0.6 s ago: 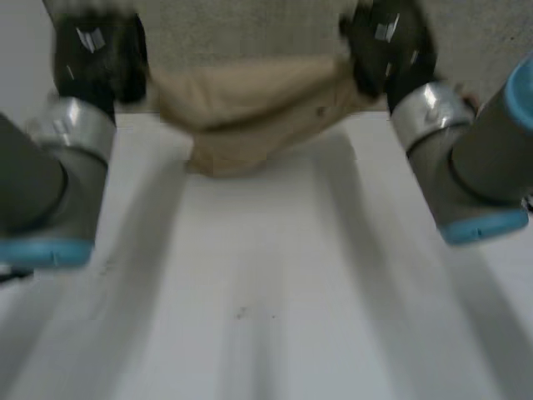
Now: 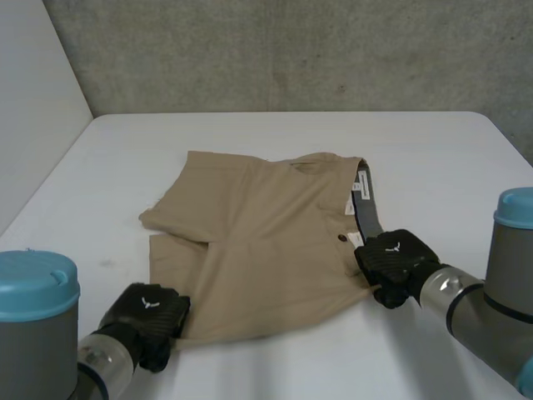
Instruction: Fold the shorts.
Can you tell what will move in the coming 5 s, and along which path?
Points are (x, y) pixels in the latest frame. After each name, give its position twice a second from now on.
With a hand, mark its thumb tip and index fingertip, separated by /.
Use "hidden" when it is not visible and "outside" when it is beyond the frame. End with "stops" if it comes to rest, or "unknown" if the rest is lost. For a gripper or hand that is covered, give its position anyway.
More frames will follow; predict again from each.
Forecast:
khaki shorts: (260, 246) (263, 255) (267, 265) (268, 268) (268, 268) (268, 268) (277, 260) (281, 253) (281, 253) (279, 251) (277, 250)
left black-gloved robot hand: (170, 348)/(183, 323) (162, 354)/(179, 313) (155, 361)/(175, 304) (150, 361)/(172, 297) (148, 356)/(169, 291) (145, 349)/(167, 280) (141, 333)/(158, 260) (139, 337)/(163, 248) (149, 336)/(175, 256) (163, 351)/(189, 279) (177, 358)/(202, 296)
right black-gloved robot hand: (377, 293)/(366, 275) (378, 268)/(364, 236) (379, 243)/(361, 197) (374, 226)/(361, 191) (363, 221)/(356, 199) (348, 225)/(341, 195) (371, 219)/(364, 198) (383, 221)/(371, 162) (399, 342)/(355, 279) (399, 313)/(372, 278) (396, 287)/(383, 274)

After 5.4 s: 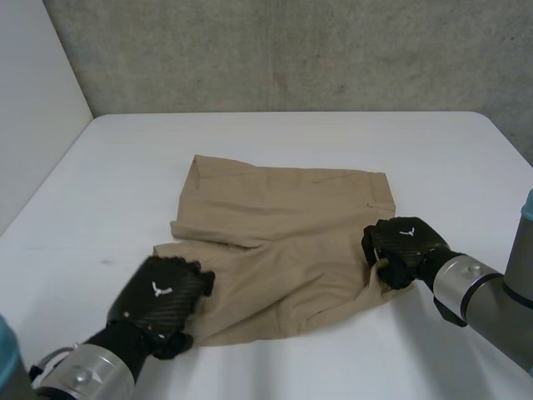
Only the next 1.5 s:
left black-gloved robot hand: (187, 342)/(207, 291) (187, 358)/(207, 316) (171, 342)/(187, 306) (169, 316)/(180, 292)

